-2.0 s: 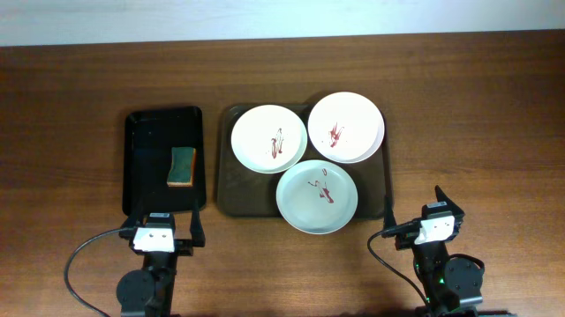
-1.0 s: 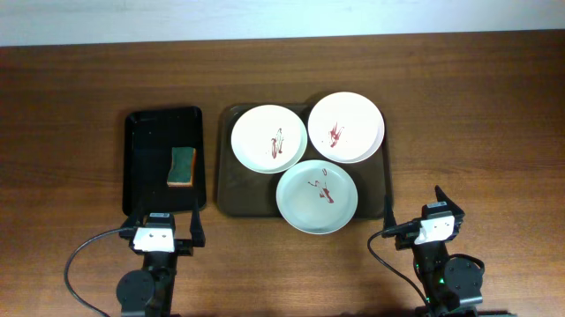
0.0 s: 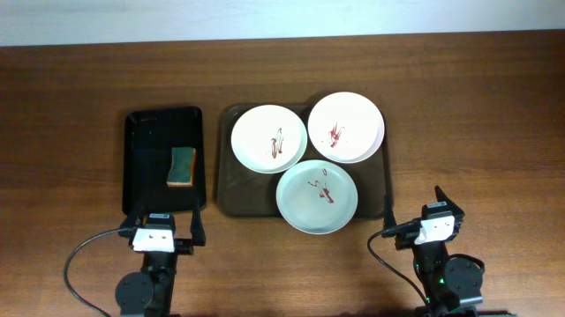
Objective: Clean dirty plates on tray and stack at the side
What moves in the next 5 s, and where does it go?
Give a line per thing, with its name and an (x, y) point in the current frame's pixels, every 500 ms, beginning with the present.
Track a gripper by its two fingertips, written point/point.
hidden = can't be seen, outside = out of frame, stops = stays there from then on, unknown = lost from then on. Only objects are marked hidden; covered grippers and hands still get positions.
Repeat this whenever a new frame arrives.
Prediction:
robot's left gripper: (141, 198)/(191, 200) (147, 204)/(195, 206) (145, 194)/(192, 196) (143, 181)/(191, 183) (141, 140)/(187, 141) (168, 159)/(191, 161) (180, 165)/(180, 165) (158, 159)/(188, 160) (176, 165)/(176, 165) (176, 172)/(176, 172) (174, 173)/(179, 173)
robot's right gripper: (387, 197)/(434, 188) (387, 198)/(431, 192) (382, 186)/(427, 178) (369, 189)/(411, 182) (366, 189)/(407, 183) (366, 189)/(407, 183) (366, 189)/(407, 183) (366, 189)/(407, 183) (366, 189)/(407, 183) (362, 198)/(380, 197) (353, 204)/(358, 204)

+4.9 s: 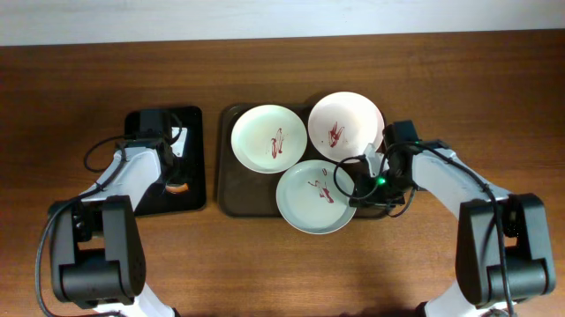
green and orange sponge: (177, 173) (178, 174) (176, 171) (172, 155) (164, 118) (169, 125) (185, 156) (197, 158) (190, 141) (183, 123) (171, 103)
small black water tray: (164, 160) (164, 160) (164, 160) (164, 160) (164, 160) (164, 160) (165, 160) (168, 160) (171, 160) (174, 160) (176, 159)
pale blue plate: (317, 196) (319, 204) (314, 206) stops
robot's left gripper: (175, 173)/(178, 173) (173, 173)/(181, 173) (177, 171)/(177, 171) (164, 141)/(164, 141) (158, 119)/(158, 119) (166, 136)/(166, 136) (181, 155)/(181, 155) (204, 160)/(204, 160) (206, 159)/(206, 159) (184, 133)/(184, 133) (158, 99)/(158, 99)
robot's right gripper: (352, 205)/(361, 205) (355, 203)/(355, 203) (348, 199)/(348, 199) (344, 200)/(345, 200) stops

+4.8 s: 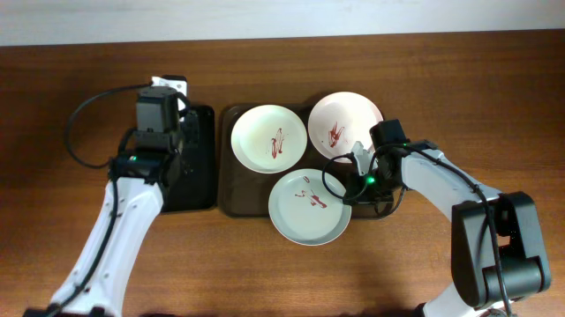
green and orange sponge: (177, 109) (160, 89) (149, 77) (147, 75) (139, 58) (135, 47) (175, 121) (207, 149) (245, 158) (304, 172) (324, 187)
robot's left gripper: (170, 111)/(170, 111) (150, 89)/(150, 89) (144, 84)/(144, 84) (144, 82)/(144, 82) (141, 75)/(141, 75) (134, 57)/(134, 57) (174, 134)/(174, 134) (184, 151)/(184, 151) (249, 154)/(249, 154) (313, 174)/(313, 174) (325, 182)/(325, 182)

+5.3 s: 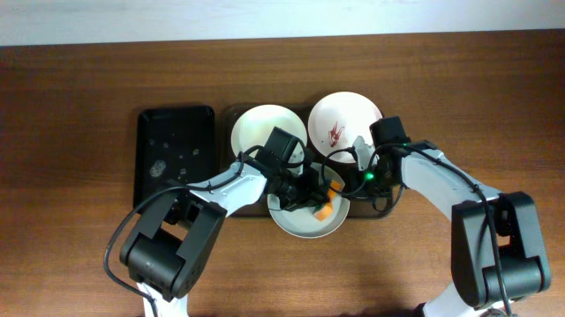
green and orange sponge: (327, 200) (304, 185) (279, 173) (223, 158) (188, 157) (188, 164) (192, 164) (192, 164) (187, 163) stops
robot's left gripper: (326, 199)/(326, 199) (299, 181)/(299, 181) (287, 170)/(287, 170) (213, 149)/(213, 149) (181, 154)/(181, 154) (171, 155)/(198, 156) (187, 150)/(187, 150) (183, 167)/(200, 168) (167, 162)/(195, 164) (166, 145)/(197, 147) (180, 144)/(191, 144)

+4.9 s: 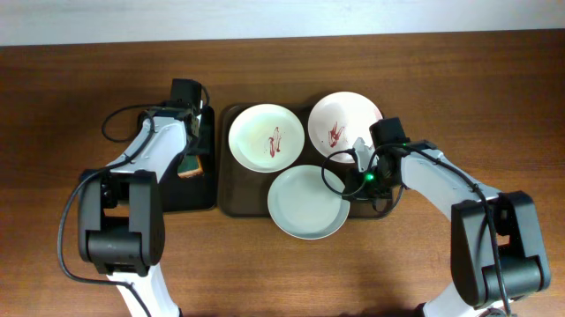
pale blue plate: (308, 202) (318, 192) (336, 165) (328, 142) (332, 140) (382, 145) (443, 152) (459, 153) (453, 154) (453, 157) (451, 159)
robot's left gripper: (185, 144)/(186, 144) (174, 168)/(206, 166) (171, 163)/(210, 159) stops
robot's right gripper: (344, 197)/(344, 197) (357, 182)/(357, 182) (377, 149)/(378, 149) (352, 123)/(352, 123) (355, 119)/(355, 119) (444, 136)/(444, 136) (507, 177)/(507, 178) (493, 175)/(493, 175) (489, 175)/(489, 175) (477, 164)/(503, 190) (440, 153)/(467, 176)

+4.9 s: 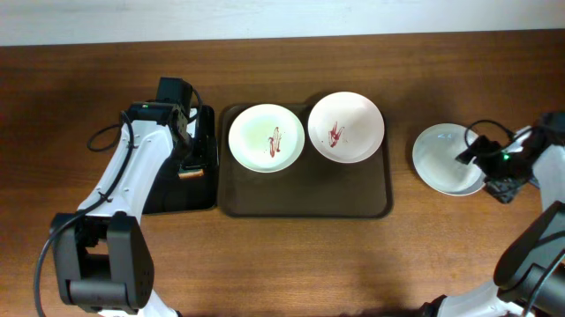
cream-white plate: (267, 138) (267, 138) (267, 138) (264, 149) (263, 166) (270, 169) (278, 172) (275, 172) (271, 168) stops
robot's right gripper: (454, 159)/(479, 185) (337, 139)/(365, 140) (282, 156)/(302, 159) (290, 166)/(295, 167) (306, 177)/(307, 177) (317, 179)/(329, 178) (315, 186)/(325, 186) (315, 191)/(318, 192) (306, 163)/(307, 163) (287, 175)/(314, 179) (272, 184)/(294, 190)

